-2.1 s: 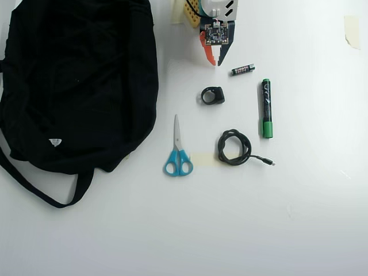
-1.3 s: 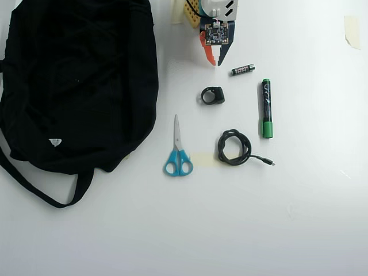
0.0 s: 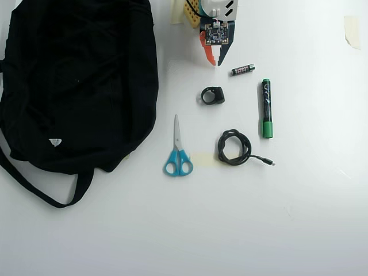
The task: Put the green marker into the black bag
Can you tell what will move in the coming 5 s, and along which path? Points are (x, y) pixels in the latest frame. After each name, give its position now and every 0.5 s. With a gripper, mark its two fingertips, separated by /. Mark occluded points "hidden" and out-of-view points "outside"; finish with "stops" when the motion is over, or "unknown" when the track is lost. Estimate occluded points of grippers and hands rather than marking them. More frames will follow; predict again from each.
gripper: (219, 64)/(219, 64) (219, 64)/(219, 64) (219, 64)/(219, 64) (221, 70)/(221, 70) (229, 70)/(229, 70) (251, 93)/(251, 93) (261, 119)/(261, 119) (267, 144)/(267, 144) (301, 137)/(301, 137) (354, 101)/(354, 101) (320, 88)/(320, 88)

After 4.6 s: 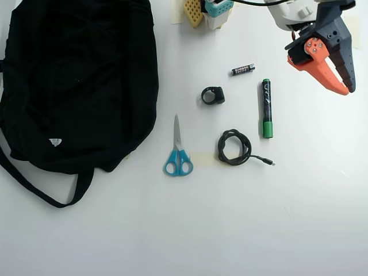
gripper: (352, 96)/(352, 96) (317, 85)/(317, 85) (310, 80)/(310, 80) (295, 89)/(295, 89) (287, 91)/(284, 103) (285, 94)/(280, 108) (292, 98)/(288, 112) (289, 99)/(284, 113) (283, 100)/(278, 114) (279, 101)/(274, 115) (277, 105)/(272, 119)

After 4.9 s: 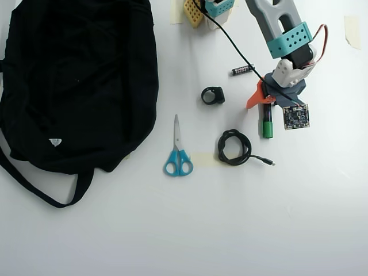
green marker: (267, 108) (271, 108) (273, 108) (284, 106) (289, 97) (282, 82) (263, 71) (222, 72) (161, 66) (110, 40) (80, 39)
gripper: (278, 105)/(272, 119) (279, 106)/(276, 113) (279, 106)/(278, 109) (291, 106)/(290, 110) (308, 100)/(307, 103) (287, 86)/(285, 89) (272, 70)/(270, 73) (232, 84)/(230, 86) (167, 78)/(163, 77) (105, 36)/(101, 33) (79, 47)/(74, 42)

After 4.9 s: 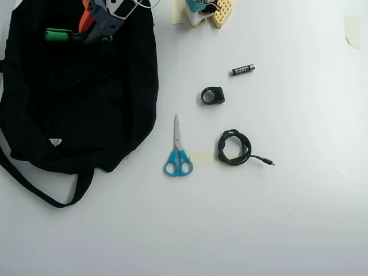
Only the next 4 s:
green marker: (79, 37) (83, 48) (86, 60) stops
gripper: (82, 46)/(78, 43) (104, 66)/(98, 63) (215, 84)/(215, 84) (228, 78)/(228, 78) (223, 79)/(223, 79) (220, 71)/(220, 71) (218, 65)/(218, 65) stops

